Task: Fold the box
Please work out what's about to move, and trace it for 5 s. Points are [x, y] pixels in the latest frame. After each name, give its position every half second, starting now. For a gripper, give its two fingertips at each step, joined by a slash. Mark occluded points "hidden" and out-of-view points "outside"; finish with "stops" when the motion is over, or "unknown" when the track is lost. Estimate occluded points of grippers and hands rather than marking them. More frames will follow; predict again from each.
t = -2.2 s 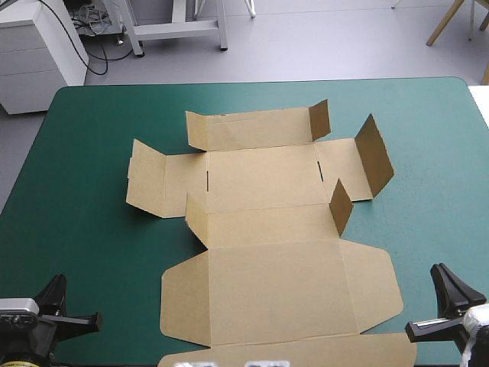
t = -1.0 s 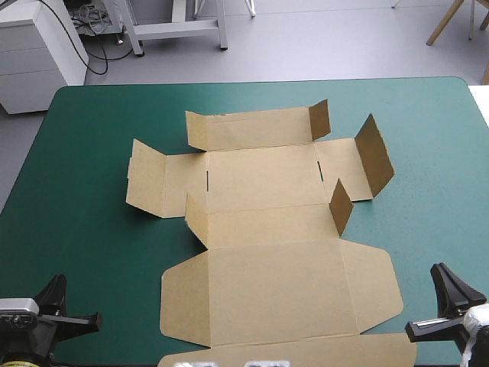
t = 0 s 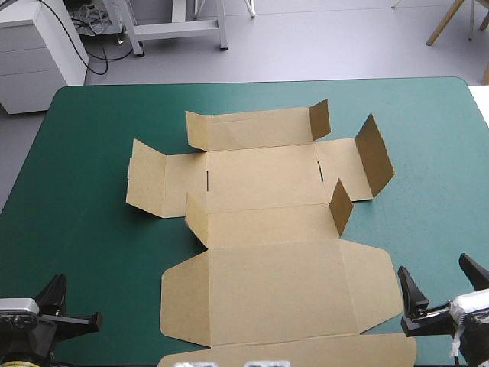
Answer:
brown cardboard box: [272, 234] [272, 234] [272, 234] [272, 234] [272, 234] [273, 235] [274, 237] [270, 242] [265, 248] [257, 252] [257, 251]
right gripper: [402, 268]/[463, 255] [388, 217]/[443, 211] [352, 181]/[398, 179] [328, 203]/[373, 195] [322, 213]/[366, 201] [334, 219]/[346, 216] [336, 217]/[340, 216] [310, 196]/[313, 193] [279, 171]/[280, 167] [262, 174]/[262, 171] [260, 176]/[260, 172]

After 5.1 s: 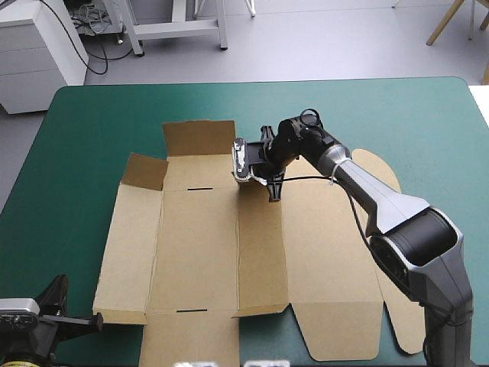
left gripper: [60, 275]/[66, 276] [60, 275]/[66, 276] [51, 257]/[75, 257] [42, 239]/[84, 238] [47, 231]/[95, 229] [76, 243]/[110, 240] [105, 255]/[125, 251] [123, 260]/[134, 255] [125, 253]/[133, 249] [127, 246]/[132, 243] [133, 231]/[140, 227]
right gripper: [260, 176]/[260, 172] [258, 175]/[267, 149] [298, 182]/[316, 163] [339, 190]/[366, 176] [370, 201]/[399, 192] [382, 218]/[402, 212] [394, 236]/[405, 232] [402, 247]/[407, 245] stops

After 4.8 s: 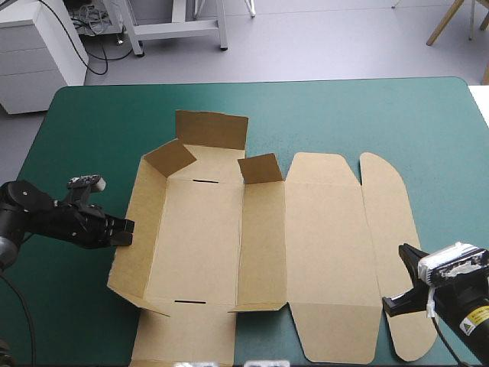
brown cardboard box: [263, 247] [264, 246] [264, 246] [264, 246] [264, 246] [264, 246] [265, 246] [266, 246] [270, 245] [274, 228] [275, 221]
left gripper: [128, 242]/[131, 239] [137, 215]/[148, 211] [129, 200]/[141, 194] [112, 207]/[123, 202] [120, 225]/[137, 218] [129, 242]/[152, 233] [135, 253]/[161, 247] [146, 254]/[153, 251] [148, 243]/[152, 242] [155, 188]/[159, 188] [182, 150]/[185, 152]
right gripper: [402, 247]/[407, 245] [402, 250]/[407, 247] [401, 252]/[407, 249] [401, 252]/[407, 250] [401, 252]/[407, 250] [401, 252]/[407, 250] [401, 252]/[407, 250] [401, 252]/[407, 250] [401, 253]/[407, 251] [401, 255]/[407, 253] [401, 257]/[407, 255]

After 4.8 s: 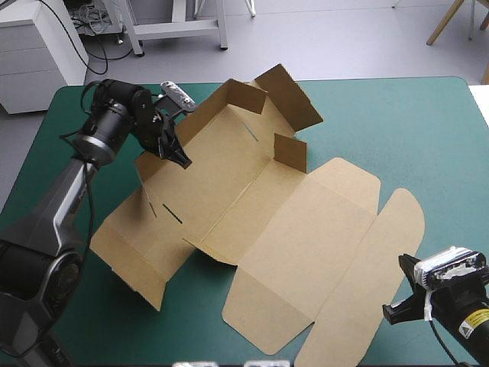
brown cardboard box: [274, 219] [277, 224] [280, 229] [278, 237] [276, 244] [276, 248] stops
left gripper: [163, 154]/[167, 155] [203, 146]/[206, 148] [237, 140]/[239, 144] [240, 147]/[242, 151] [244, 154]/[244, 158] [246, 157]/[246, 162] stops
right gripper: [401, 257]/[407, 255] [401, 257]/[407, 255] [401, 257]/[406, 254] [400, 256]/[406, 254] [399, 255]/[406, 253] [384, 260]/[421, 247] [373, 221]/[426, 212] [367, 143]/[418, 139] [371, 133]/[418, 132] [376, 145]/[419, 146] [374, 176]/[416, 177]

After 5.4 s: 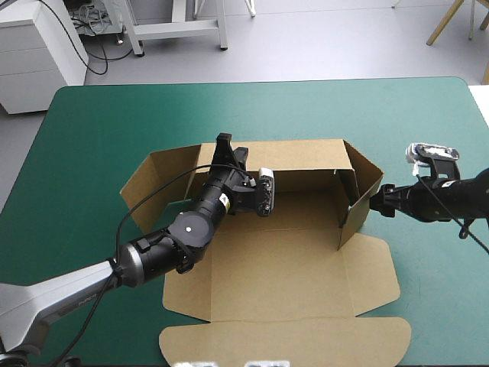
brown cardboard box: [273, 252] [271, 252] [271, 252] [268, 253] [264, 253] [264, 252] [275, 234] [285, 221] [283, 223] [282, 224] [278, 227]
left gripper: [247, 157]/[247, 161] [247, 157]/[247, 161] [247, 157]/[247, 161] [245, 155]/[245, 161] [241, 146]/[241, 170] [246, 136]/[243, 187] [251, 136]/[246, 194] [239, 138]/[240, 193] [193, 136]/[215, 180] [135, 136]/[150, 145] [97, 152]/[105, 166]
right gripper: [373, 202]/[413, 203] [342, 212]/[379, 197] [319, 213]/[358, 196] [324, 201]/[347, 192] [334, 193]/[340, 191] [333, 190]/[339, 188] [339, 166]/[344, 164] [344, 146]/[349, 145] [344, 147]/[349, 145] [344, 148]/[349, 146] [343, 151]/[348, 149]

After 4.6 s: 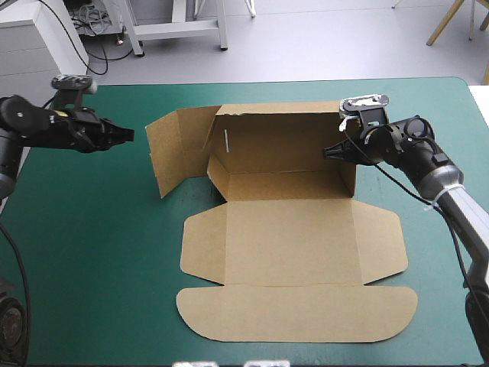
brown cardboard box: [281, 224] [277, 228] [279, 237] [281, 246] [281, 245] [280, 246] [280, 246] [280, 246] [280, 246] [278, 247] [291, 226]
left gripper: [123, 136]/[133, 135] [88, 156]/[97, 176] [86, 156]/[96, 176] [84, 155]/[95, 176] [83, 154]/[94, 175] [83, 154]/[93, 175] [82, 153]/[93, 175] [82, 153]/[93, 175] [82, 154]/[92, 175] [83, 154]/[92, 175] [86, 160]/[94, 176]
right gripper: [344, 148]/[349, 147] [342, 151]/[348, 150] [341, 159]/[346, 157] [339, 166]/[345, 165] [331, 162]/[337, 161] [314, 163]/[354, 155] [329, 144]/[375, 138] [328, 150]/[373, 145] [316, 172]/[357, 167] [327, 175]/[340, 173] [354, 137]/[361, 134]

